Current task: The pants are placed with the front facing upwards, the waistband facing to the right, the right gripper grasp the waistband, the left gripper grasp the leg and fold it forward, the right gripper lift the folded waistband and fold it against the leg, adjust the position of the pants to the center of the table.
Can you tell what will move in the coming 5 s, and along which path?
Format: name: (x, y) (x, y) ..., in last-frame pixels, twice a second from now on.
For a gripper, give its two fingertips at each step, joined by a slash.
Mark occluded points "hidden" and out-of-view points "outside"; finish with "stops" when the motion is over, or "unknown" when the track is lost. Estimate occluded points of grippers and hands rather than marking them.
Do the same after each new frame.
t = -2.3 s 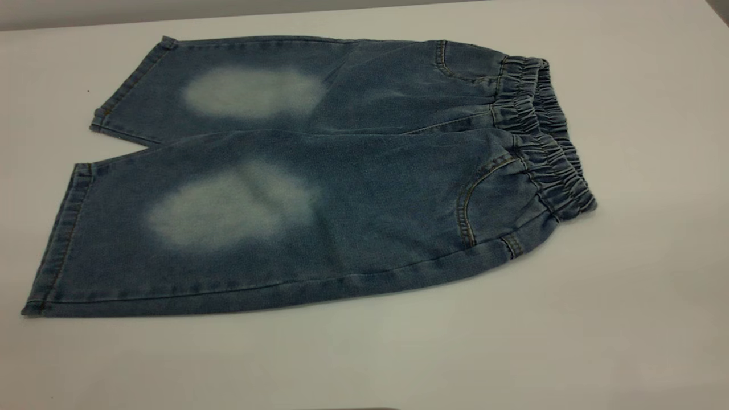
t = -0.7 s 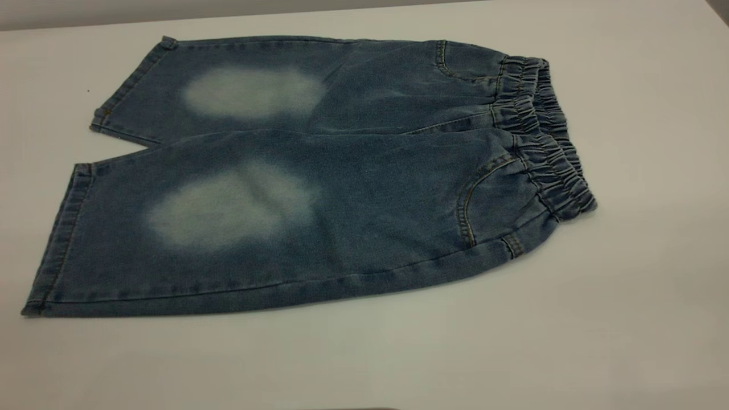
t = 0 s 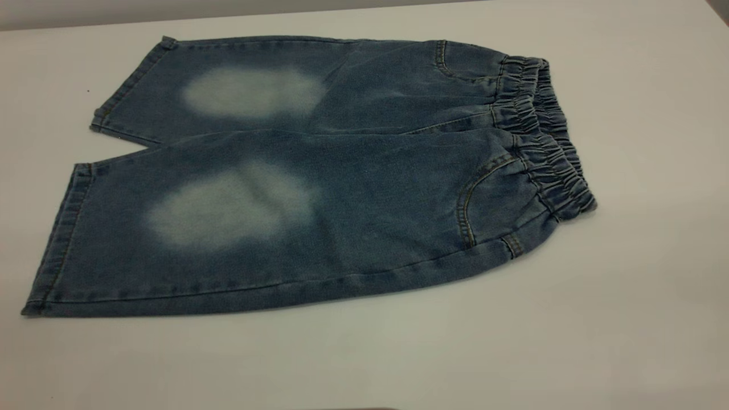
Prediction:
robot's right gripper: outside outside outside (634, 48)/(678, 83) (578, 133)/(619, 165) (561, 182)/(600, 210) (562, 171)/(601, 197) (534, 168)/(564, 201) (513, 130)/(532, 166) (547, 93)/(559, 134) (533, 145)/(553, 174)

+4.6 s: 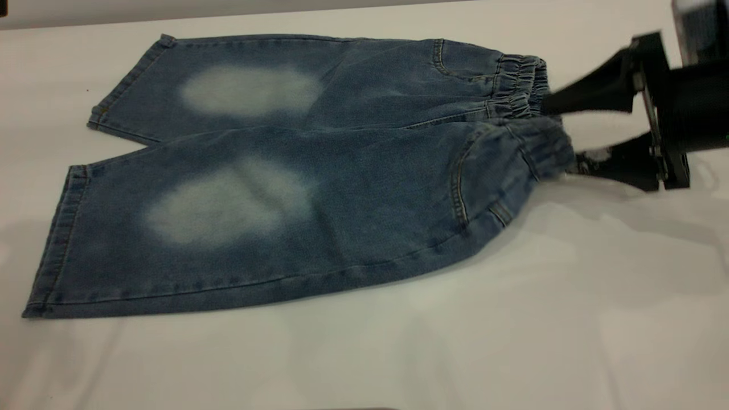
blue denim pants: (295, 172) (295, 173) (295, 173) (295, 173) (295, 173) (295, 173) (294, 171) (289, 164) (298, 157) (328, 149) (339, 125)
robot's left gripper: outside outside outside/(22, 116) (1, 232)/(64, 224) (14, 285)/(73, 284) (1, 277)/(61, 273) (23, 292)/(59, 288) (31, 286)/(35, 285) (37, 198)/(43, 198) (24, 126)/(29, 125) (101, 55)/(106, 55)
robot's right gripper: (547, 107)/(562, 146) (537, 151)/(552, 173) (548, 167)/(549, 169) (548, 168)/(549, 170) (547, 171)/(549, 173) (547, 171)/(549, 173) (547, 171)/(549, 173) (544, 159)/(545, 161) (562, 116)/(564, 118) (598, 101)/(600, 104) (622, 84)/(625, 85)

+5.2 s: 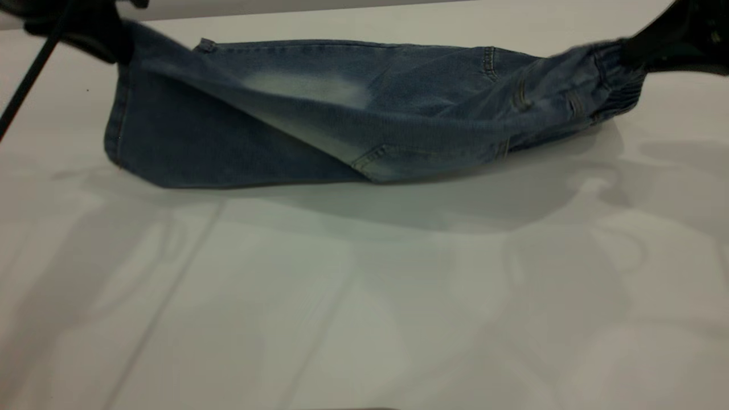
blue denim pants: (342, 112) (361, 97) (377, 86) (385, 84) (387, 89) (387, 89) (387, 89) (387, 89) (383, 88) (377, 88) (354, 88)
robot's left gripper: (125, 18)/(129, 18) outside outside outside outside outside outside outside outside (266, 3)/(310, 6) (322, 27)/(364, 36)
robot's right gripper: (624, 51)/(626, 52) (592, 48)/(594, 49) (601, 46)/(603, 48) (598, 31)/(610, 38) (586, 3)/(618, 40) (599, 33)/(626, 70) (612, 52)/(642, 88) (604, 81)/(633, 116) (594, 71)/(618, 105) (575, 70)/(589, 90) (538, 23)/(541, 28)

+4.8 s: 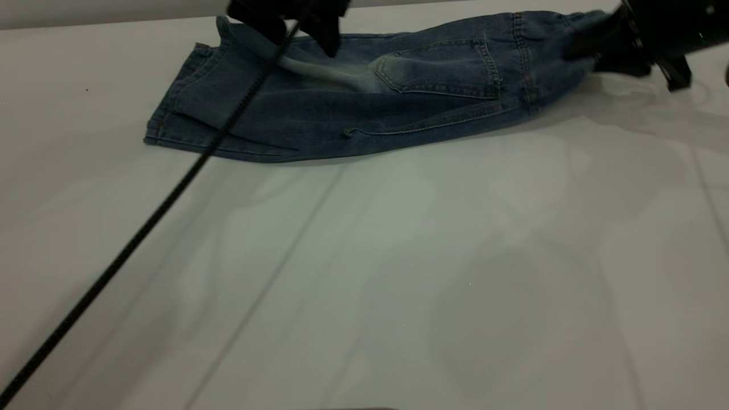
blue denim pants: (374, 88) (325, 88) (314, 89) (321, 91) (317, 93) (306, 95) (292, 97) (288, 101) (285, 105) (263, 104) (262, 104)
robot's left gripper: (303, 5)/(346, 13) (328, 62)/(368, 71) (366, 54)/(406, 65) (346, 48)/(386, 59) (215, 13)/(257, 21) (213, 71)/(253, 79) (214, 66)/(254, 73) outside outside outside outside/(222, 3)
robot's right gripper: (564, 48)/(567, 53) outside outside outside outside outside outside outside (229, 22)/(247, 33) outside/(276, 26) outside

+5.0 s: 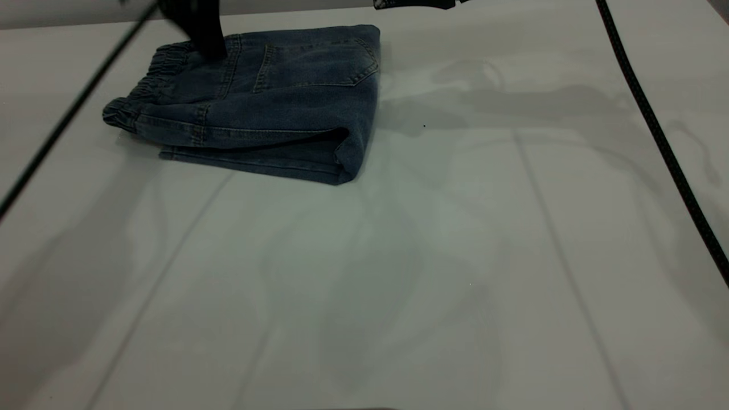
blue denim pants: (262, 104) (264, 104) (282, 107) (301, 110) (308, 112) stops
robot's left gripper: outside/(225, 20) (252, 77)/(262, 100) (302, 94)/(333, 113) (282, 33)/(315, 60) outside outside outside outside outside outside outside

